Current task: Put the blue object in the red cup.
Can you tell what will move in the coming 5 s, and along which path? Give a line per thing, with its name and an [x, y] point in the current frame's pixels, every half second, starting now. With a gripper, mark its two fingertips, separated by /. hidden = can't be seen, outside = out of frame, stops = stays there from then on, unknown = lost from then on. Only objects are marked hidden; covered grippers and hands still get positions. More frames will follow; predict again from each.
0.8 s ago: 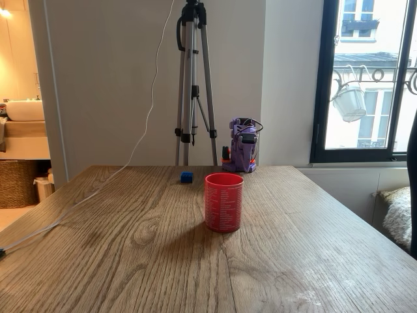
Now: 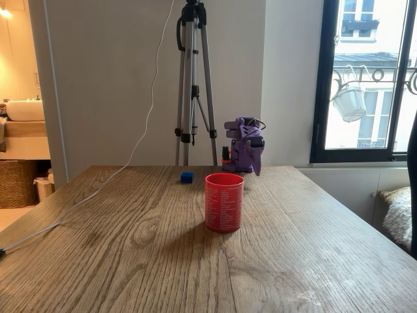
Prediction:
blue cube: [187, 177] [187, 177] [187, 177] [187, 177] [187, 177] [187, 177] [187, 177] [187, 177] [187, 177] [187, 173] [184, 153]
purple robot gripper: [258, 175]/[257, 174] [227, 163]/[228, 164] [196, 151]/[199, 153] [180, 148]/[184, 151] [185, 157]/[190, 160] [185, 162]/[194, 167] [177, 162]/[197, 169] [169, 162]/[200, 171] [172, 171]/[201, 177] [176, 175]/[200, 179] [175, 153]/[194, 159]

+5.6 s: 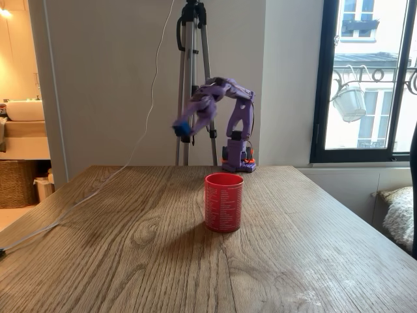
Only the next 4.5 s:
blue cube: [182, 128] [225, 140] hidden hidden hidden hidden hidden hidden hidden hidden
purple robot gripper: [173, 127]/[187, 136] [222, 135]/[226, 149] [237, 148]/[238, 158] [230, 163]/[231, 166] [223, 175]/[225, 172] [221, 169]/[223, 167] [227, 141]/[229, 140] [234, 131]/[235, 132] [241, 150]/[241, 149] [248, 168]/[247, 167]

